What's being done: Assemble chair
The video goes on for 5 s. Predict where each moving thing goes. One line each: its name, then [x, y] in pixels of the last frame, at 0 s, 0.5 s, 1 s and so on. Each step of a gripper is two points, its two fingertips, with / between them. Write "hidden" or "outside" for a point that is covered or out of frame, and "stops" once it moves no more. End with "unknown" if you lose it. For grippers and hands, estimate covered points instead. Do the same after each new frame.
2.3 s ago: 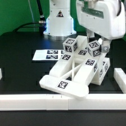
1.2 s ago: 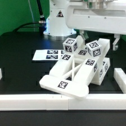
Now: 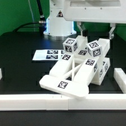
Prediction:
white chair assembly: [80, 67] [80, 67] [81, 65] [82, 65] [82, 64] stops
white cube nut with tags: [94, 49] [94, 49] [99, 47] [100, 46] [100, 46] stops
gripper: [86, 36]/[107, 38] [85, 35]/[106, 36] [85, 38]/[105, 41] [85, 42]/[104, 45] [86, 40]/[106, 42] [89, 32]/[110, 33] [88, 33]/[111, 31] [87, 34]/[108, 31] [83, 39]/[107, 37] [84, 41]/[107, 39] [88, 45]/[111, 43]

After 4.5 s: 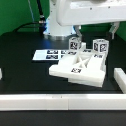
gripper: [84, 41]/[107, 39] [88, 45]/[111, 43] [94, 45]/[107, 44] [95, 45]/[106, 45] [95, 44]/[106, 45] [96, 44]/[106, 46] [97, 44]/[105, 46] [99, 43]/[105, 46] [102, 43]/[105, 47] [100, 41]/[109, 48] [96, 42]/[113, 48]

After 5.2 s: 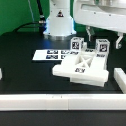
white cube nut with tags: [103, 46] [103, 46] [103, 46] [103, 46] [103, 46] [103, 46] [104, 46] [105, 46] stops
gripper: [94, 42]/[115, 47] [94, 44]/[118, 46] [92, 45]/[116, 45] [98, 45]/[109, 45] [98, 45]/[109, 45] [99, 45]/[109, 46] [102, 44]/[110, 47] [103, 44]/[111, 48] [99, 43]/[116, 49] [95, 44]/[118, 48] [94, 45]/[118, 47]

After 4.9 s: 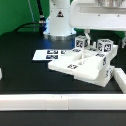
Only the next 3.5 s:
white chair assembly: [87, 63] [87, 63] [86, 63] [86, 63] [87, 62] [87, 61] [86, 60] [85, 60]
gripper: [94, 45]/[118, 47] [93, 46]/[117, 46] [99, 47]/[110, 46] [99, 46]/[110, 47] [100, 46]/[110, 47] [101, 45]/[110, 48] [101, 45]/[109, 48] [97, 44]/[113, 50]

